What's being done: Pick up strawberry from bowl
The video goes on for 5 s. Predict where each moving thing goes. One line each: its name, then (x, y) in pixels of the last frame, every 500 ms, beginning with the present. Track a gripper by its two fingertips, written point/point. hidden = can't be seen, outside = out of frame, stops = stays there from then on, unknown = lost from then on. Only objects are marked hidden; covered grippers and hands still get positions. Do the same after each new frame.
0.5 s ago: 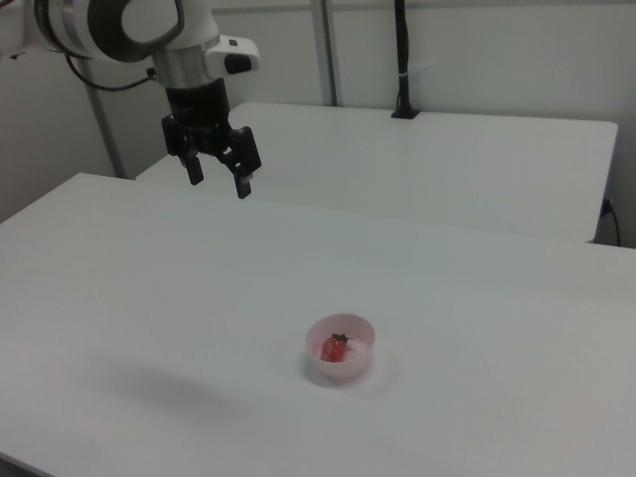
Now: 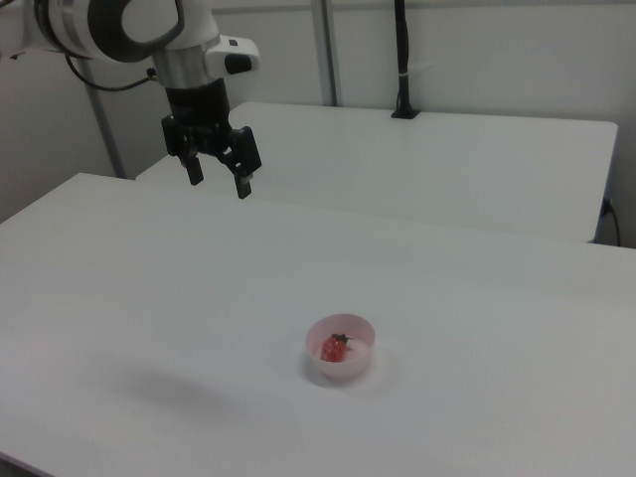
red strawberry: (335, 348) (335, 348) (335, 348) (335, 348) (341, 349) (346, 350) (352, 351) (349, 351) (345, 352) (340, 352) (336, 353)
gripper: (245, 196)/(202, 184) (248, 196)/(203, 185) (309, 215)/(254, 213) (374, 297)/(324, 296) (366, 339)/(332, 333) (362, 362)/(329, 353) (365, 359)/(328, 347) (369, 352)/(335, 339) (363, 357)/(344, 350) (357, 349)/(343, 343) (359, 354)/(334, 344)

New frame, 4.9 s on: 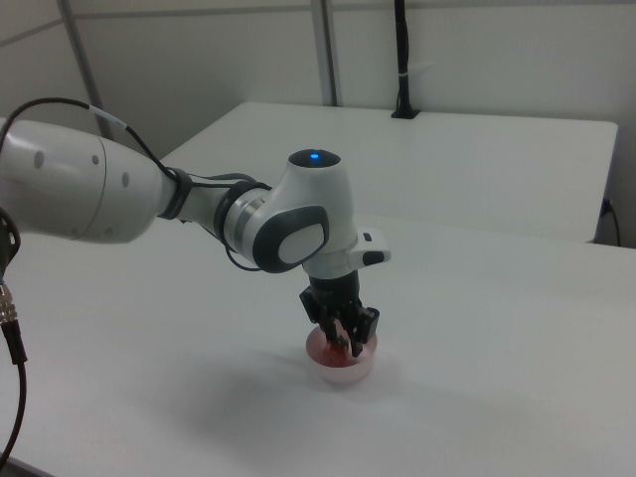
red strawberry: (336, 353) (333, 356) (330, 359) (327, 365) (324, 370) (320, 372) (315, 374) (316, 373) (331, 374) (386, 382) (436, 389)
pink bowl: (341, 352) (339, 354) (338, 357) (336, 363) (333, 369) (326, 370) (320, 372) stops
gripper: (358, 354)/(336, 345) (365, 357)/(323, 340) (358, 372)/(320, 359) (344, 370)/(331, 366) (341, 375)/(325, 369) (347, 379)/(307, 365) (340, 383)/(300, 370) (329, 383)/(310, 377) (340, 365)/(321, 358) (404, 352)/(381, 346) (455, 395)/(430, 389)

